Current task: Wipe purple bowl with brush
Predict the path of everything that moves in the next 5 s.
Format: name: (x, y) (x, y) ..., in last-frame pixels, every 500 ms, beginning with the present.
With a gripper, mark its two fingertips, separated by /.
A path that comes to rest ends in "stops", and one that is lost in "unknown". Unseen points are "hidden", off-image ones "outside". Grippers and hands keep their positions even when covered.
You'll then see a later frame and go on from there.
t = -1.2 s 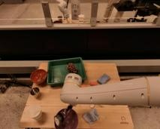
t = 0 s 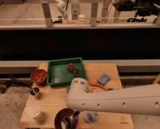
black dish brush with white bristles: (71, 118) (71, 115) (70, 113) (70, 112) stops
robot's right gripper: (80, 105)/(79, 105) (81, 104)/(81, 103) (80, 101)/(79, 100) (78, 99)/(77, 98) stops

